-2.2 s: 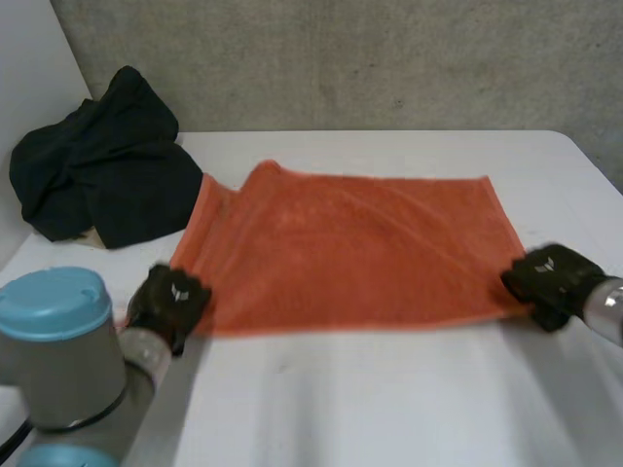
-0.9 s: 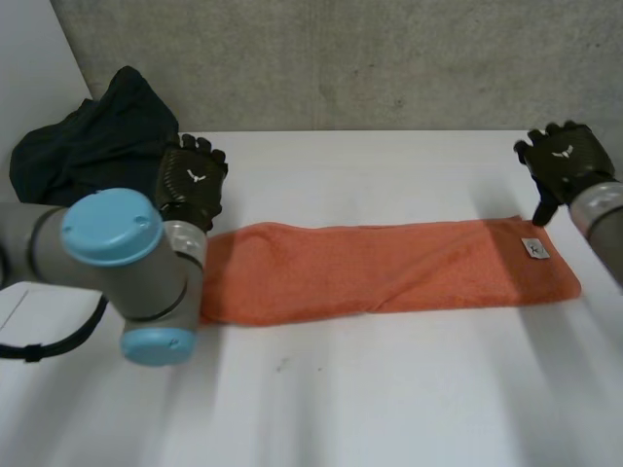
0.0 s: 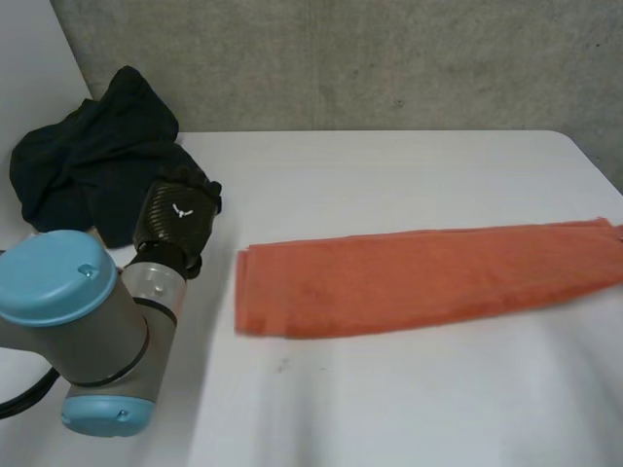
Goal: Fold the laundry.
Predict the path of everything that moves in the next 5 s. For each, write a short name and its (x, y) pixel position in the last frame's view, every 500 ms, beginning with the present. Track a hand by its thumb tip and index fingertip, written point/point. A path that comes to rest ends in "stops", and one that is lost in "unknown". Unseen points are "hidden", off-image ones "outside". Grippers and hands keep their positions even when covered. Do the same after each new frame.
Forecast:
orange towel: (438, 278) (370, 278) (356, 285) (338, 287) (319, 288) (322, 290) (316, 290) (307, 291) (298, 287) (317, 275) (422, 245)
left robot hand: (196, 270)/(216, 187) (187, 270)/(208, 181) (247, 261)/(274, 163) (222, 261)/(243, 163) (197, 261)/(213, 162) (280, 307)/(295, 219) (290, 286)/(321, 194) (285, 254)/(335, 154) (295, 260)/(355, 159) (296, 263)/(356, 163) (304, 266)/(364, 165)
right robot hand: outside (343, 239)/(320, 215) (391, 275)/(356, 194) (344, 302)/(297, 232) (297, 328)/(238, 270) (371, 296)/(342, 219) (387, 311)/(367, 233) (384, 332)/(370, 251) (343, 340)/(333, 268) (332, 297)/(328, 253) outside

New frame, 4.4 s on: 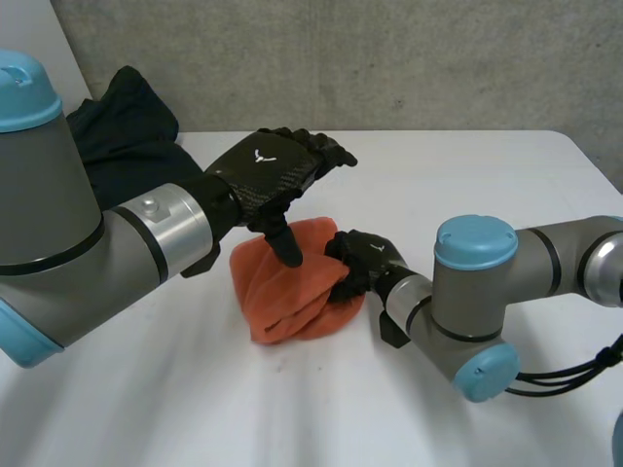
orange towel: (296, 281) (401, 251) (506, 221) (590, 197) stops
dark green shorts: (109, 171) (109, 171) (109, 171) (109, 170) (111, 167) (112, 163) (130, 176) (216, 261) (302, 345) (349, 306) (388, 282)
left robot hand: (295, 263)/(354, 162) (302, 265)/(363, 164) (310, 268)/(371, 166) (301, 264)/(359, 167) (228, 234)/(269, 163) (155, 204)/(178, 159) (103, 188)/(112, 157) (132, 226)/(143, 163) (162, 264)/(175, 169) (172, 247)/(185, 148) (193, 241)/(208, 139)
right robot hand: (332, 297)/(328, 253) outside outside outside outside outside (439, 281)/(391, 203) (404, 279)/(348, 209) (369, 277)/(305, 215) (420, 238)/(384, 196) (480, 262)/(445, 215)

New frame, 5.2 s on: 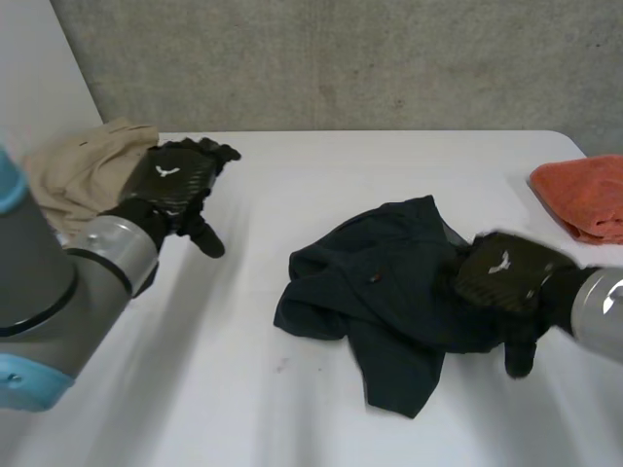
dark green shorts: (390, 294) (408, 292) (403, 290) (361, 195) (340, 174) (334, 201) (328, 228) (314, 263) (308, 277) (308, 228) (314, 234)
left robot hand: (218, 253)/(238, 156) (279, 278)/(306, 205) (303, 271)/(320, 249) (266, 192)/(285, 158) (255, 189)/(273, 153) (262, 237)/(278, 206) (268, 285)/(282, 259) (247, 275)/(264, 248) (229, 216)/(245, 190) (238, 215)/(250, 188) (239, 281)/(252, 255)
right robot hand: (516, 373)/(440, 285) (458, 234)/(417, 165) (414, 214)/(398, 191) (427, 136)/(409, 103) (433, 130)/(415, 93) (434, 170)/(416, 134) (435, 211)/(417, 175) (444, 232)/(424, 201) (443, 214)/(422, 191) (420, 204)/(401, 177) (419, 250)/(398, 221)

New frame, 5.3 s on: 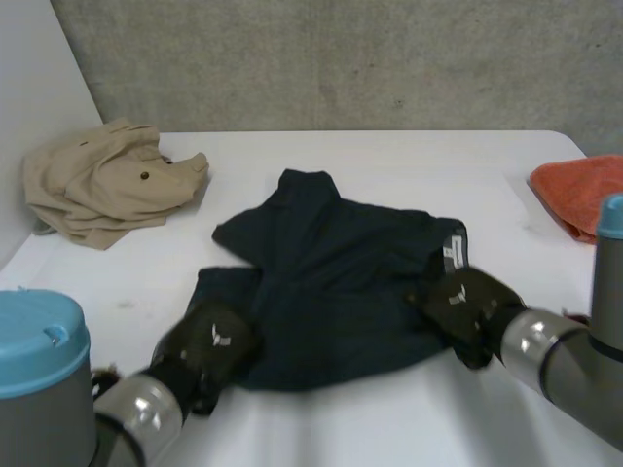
dark green shorts: (324, 288) (349, 315) (378, 283) (388, 272) (387, 275) (385, 278) (371, 287) (372, 297) (388, 299) stops
left robot hand: (232, 381)/(252, 357) (277, 300)/(292, 274) (314, 222)/(328, 178) (311, 198)/(327, 135) (282, 209)/(301, 129) (253, 221)/(275, 123) (282, 241)/(300, 141) (329, 272)/(342, 181) (335, 304)/(350, 222) (330, 315)/(351, 232) (337, 322)/(359, 240)
right robot hand: (438, 329)/(412, 301) (454, 344)/(425, 310) (465, 269)/(448, 226) (441, 254)/(426, 212) (392, 281)/(374, 245) (343, 308)/(323, 278) (366, 298)/(341, 244) (426, 273)/(400, 196) (446, 289)/(420, 237) (439, 298)/(404, 222) (421, 318)/(391, 244)

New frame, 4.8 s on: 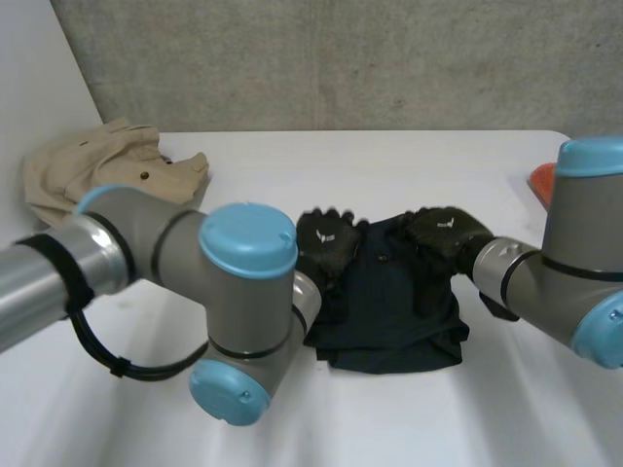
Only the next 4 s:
dark green shorts: (386, 299) (386, 304) (382, 302) (379, 300) (390, 280) (423, 233) (471, 201) (542, 189) (599, 179)
left robot hand: (338, 309)/(364, 225) (336, 341)/(350, 263) (327, 307)/(351, 218) (319, 274)/(352, 174) (313, 257)/(352, 149) (313, 264)/(352, 156) (314, 265)/(353, 155) (318, 256)/(355, 144) (321, 249)/(357, 135)
right robot hand: (422, 309)/(390, 232) (420, 332)/(392, 263) (420, 340)/(388, 260) (421, 347)/(383, 257) (431, 328)/(395, 242) (454, 266)/(430, 206) (467, 230)/(451, 185) outside outside

